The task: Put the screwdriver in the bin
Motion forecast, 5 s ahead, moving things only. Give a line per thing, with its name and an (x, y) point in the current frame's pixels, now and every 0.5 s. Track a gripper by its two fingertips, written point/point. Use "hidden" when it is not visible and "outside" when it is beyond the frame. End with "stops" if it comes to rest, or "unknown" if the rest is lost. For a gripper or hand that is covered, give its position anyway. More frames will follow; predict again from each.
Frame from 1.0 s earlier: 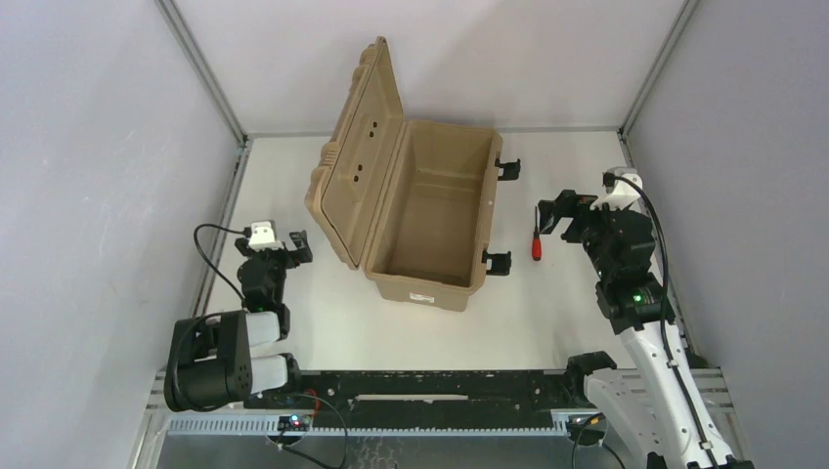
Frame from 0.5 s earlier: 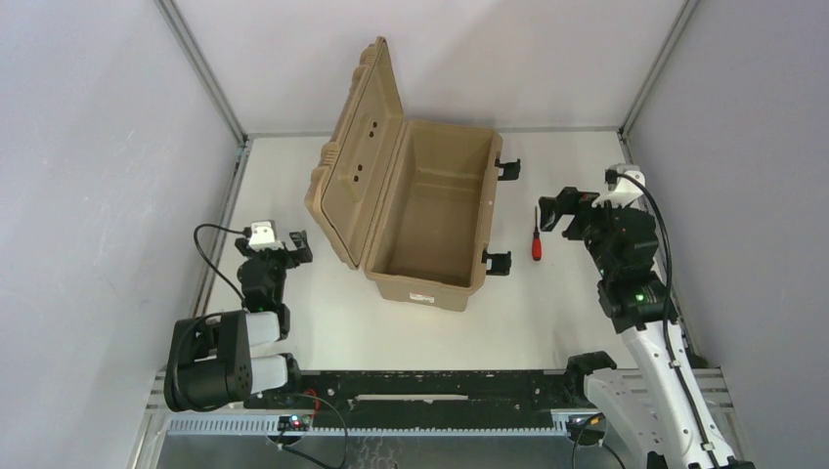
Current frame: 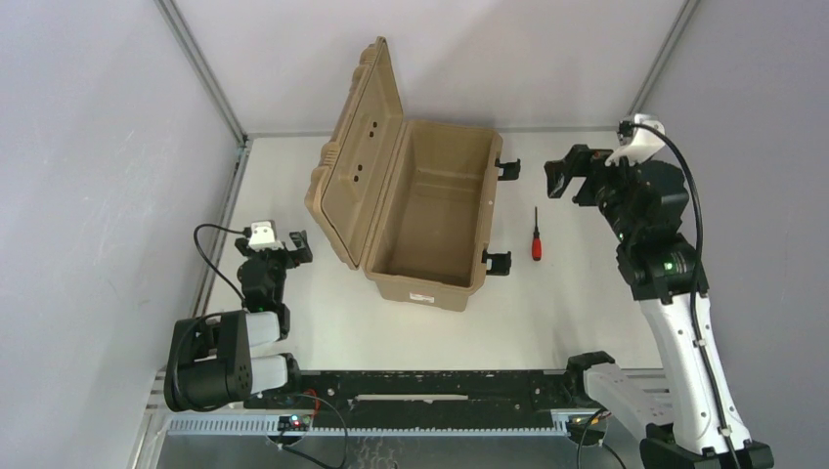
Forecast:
red-handled screwdriver: (536, 236) (536, 236) (536, 236) (536, 236) (536, 236) (534, 235) (536, 236) (548, 220) (551, 202) (549, 178) (516, 149)
right gripper: (553, 194)/(589, 203) (540, 179)/(580, 187) (526, 202)/(568, 208) (518, 229)/(554, 234) (521, 240)/(547, 244) (528, 239)/(539, 240) (531, 240)/(541, 241) (543, 225)/(553, 228) (545, 209)/(556, 213) (543, 185)/(554, 192) (509, 158)/(521, 164)

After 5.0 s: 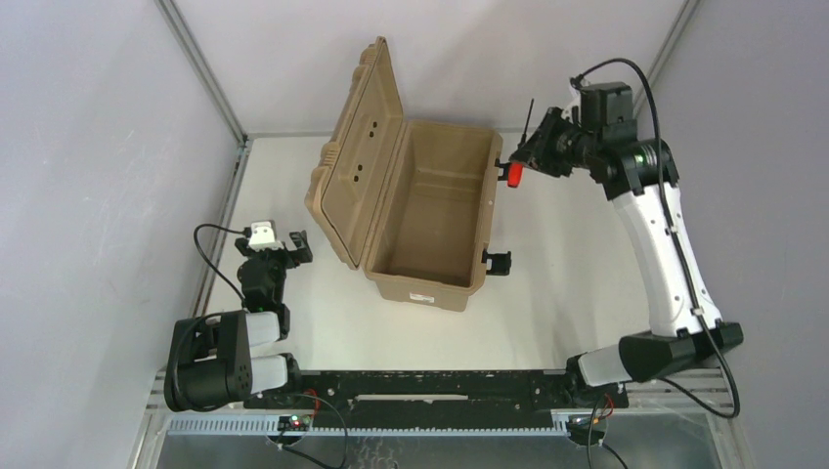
red-handled screwdriver: (521, 148) (476, 157) (451, 192) (444, 211) (447, 221) stops
right gripper: (513, 158)/(526, 163) (465, 162)/(478, 167) (442, 195)/(455, 199) (436, 212)/(449, 215) (437, 222)/(454, 225) (429, 219)/(461, 224) (423, 195)/(463, 203) (428, 168)/(470, 177) (479, 183)/(514, 193) (513, 214)/(547, 223) (526, 234)/(558, 245)

